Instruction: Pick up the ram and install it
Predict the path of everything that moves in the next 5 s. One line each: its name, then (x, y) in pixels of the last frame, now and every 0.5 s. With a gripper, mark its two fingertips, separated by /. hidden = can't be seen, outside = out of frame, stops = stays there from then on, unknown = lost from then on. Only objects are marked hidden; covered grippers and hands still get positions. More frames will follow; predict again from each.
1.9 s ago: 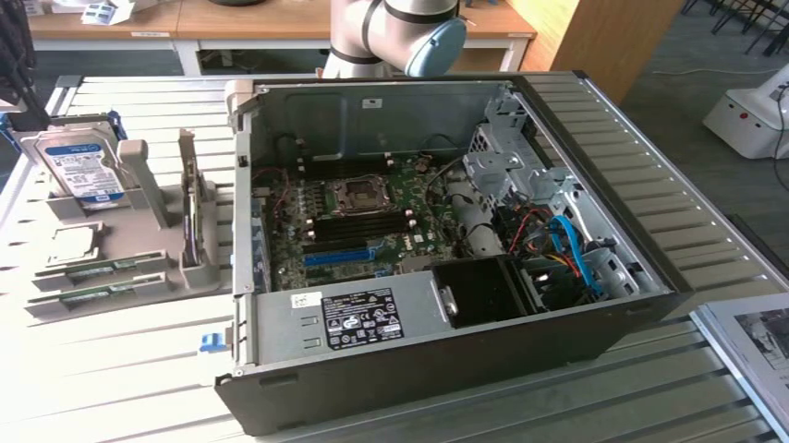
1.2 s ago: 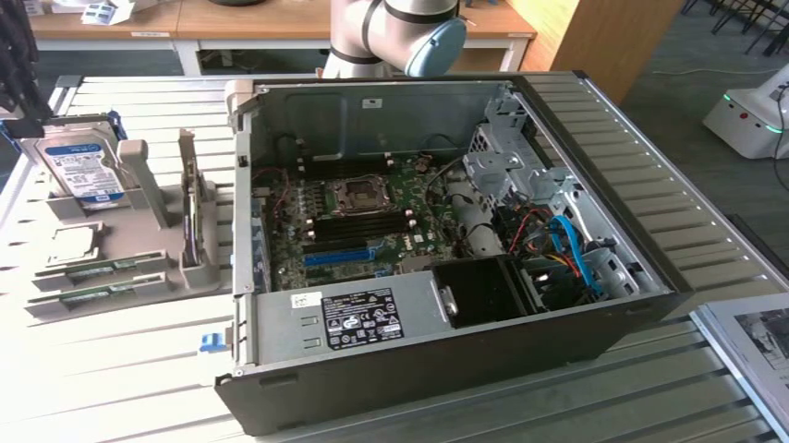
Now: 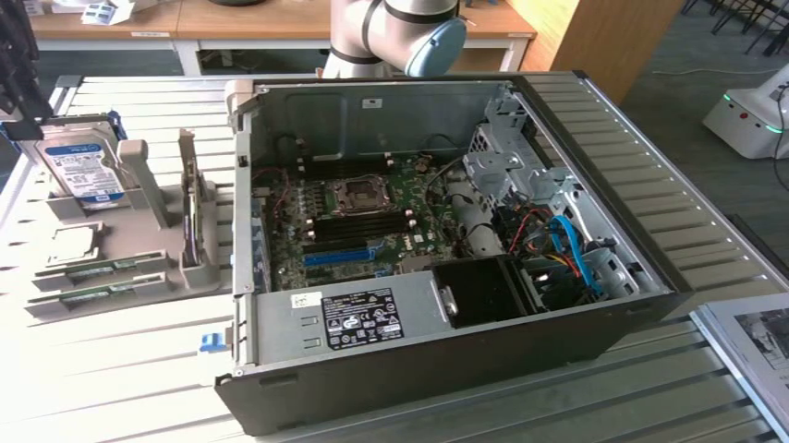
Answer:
black robot gripper: (27, 139)/(34, 121) (27, 139)/(34, 121) (29, 142)/(36, 123) (31, 146)/(38, 128) (36, 153)/(43, 134) (41, 160)/(48, 140) (46, 167)/(53, 146) (51, 174)/(58, 153) (55, 180)/(62, 159) (59, 187)/(66, 165) (64, 193)/(70, 171)

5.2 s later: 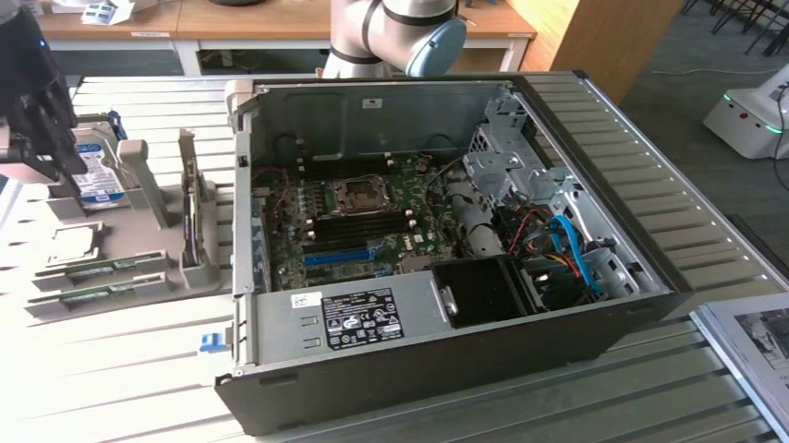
black robot gripper: (65, 196)/(71, 174) (68, 201)/(75, 179) (72, 207)/(78, 184) (74, 212)/(80, 189) (75, 214)/(81, 190) (75, 217)/(81, 193) (74, 220)/(80, 197) (73, 224)/(79, 201) (72, 229)/(78, 205) (71, 233)/(77, 210) (70, 237)/(76, 213)

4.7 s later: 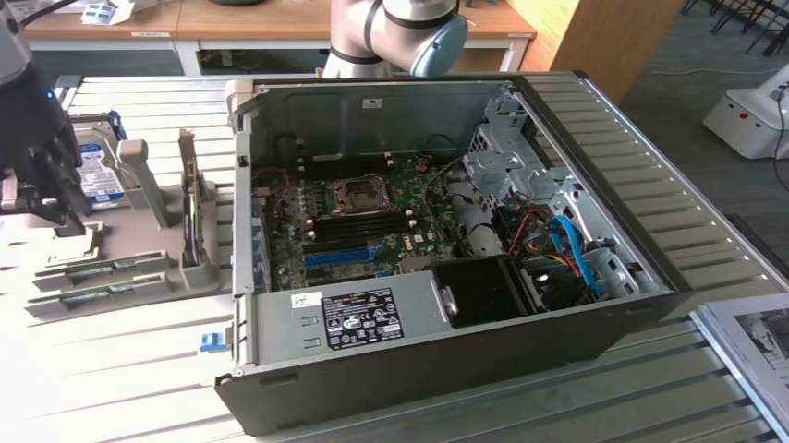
black robot gripper: (70, 235)/(76, 212) (70, 238)/(76, 214) (70, 241)/(76, 217) (69, 243)/(76, 219) (69, 246)/(76, 222) (72, 251)/(79, 227) (78, 258)/(84, 233) (83, 264)/(89, 240) (88, 269)/(94, 245) (89, 273)/(95, 248) (91, 276)/(97, 251)

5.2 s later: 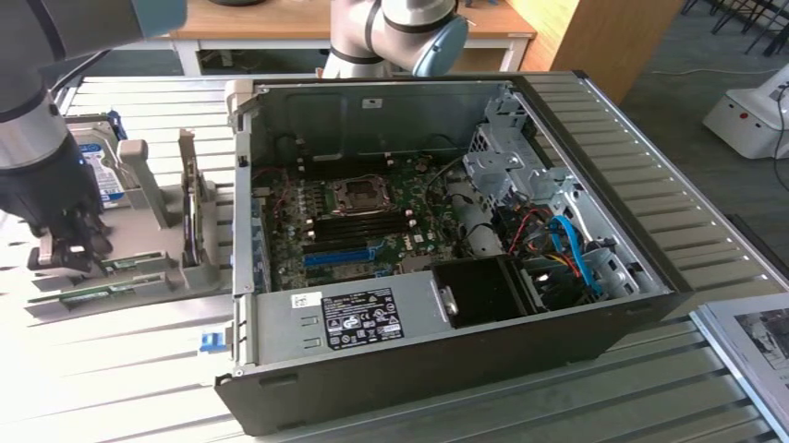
black robot gripper: (91, 277)/(97, 252) (91, 278)/(97, 254) (91, 280)/(97, 255) (91, 281)/(97, 256) (91, 282)/(97, 257) (92, 282)/(98, 258) (93, 284)/(99, 259) (94, 286)/(101, 262) (96, 289)/(102, 265) stops

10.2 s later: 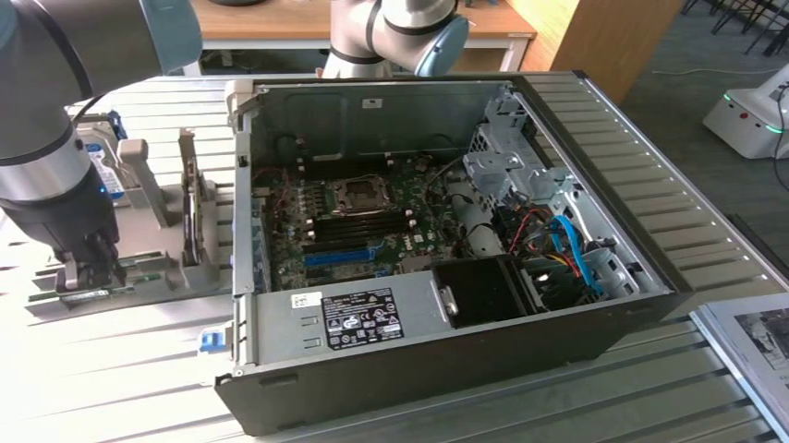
green RAM stick: (97, 292) (97, 292) (97, 292) (97, 292) (97, 292) (97, 292) (97, 292) (95, 288) (93, 285) (91, 281) (88, 277)
black robot gripper: (108, 285)/(110, 279) (108, 286)/(110, 281) (108, 287)/(110, 282) (108, 287)/(110, 282) (108, 287)/(110, 282) (108, 287)/(110, 282) (108, 287)/(110, 282) (106, 283)/(107, 278) (104, 280)/(105, 275) (102, 276)/(103, 271) (99, 272)/(100, 267)

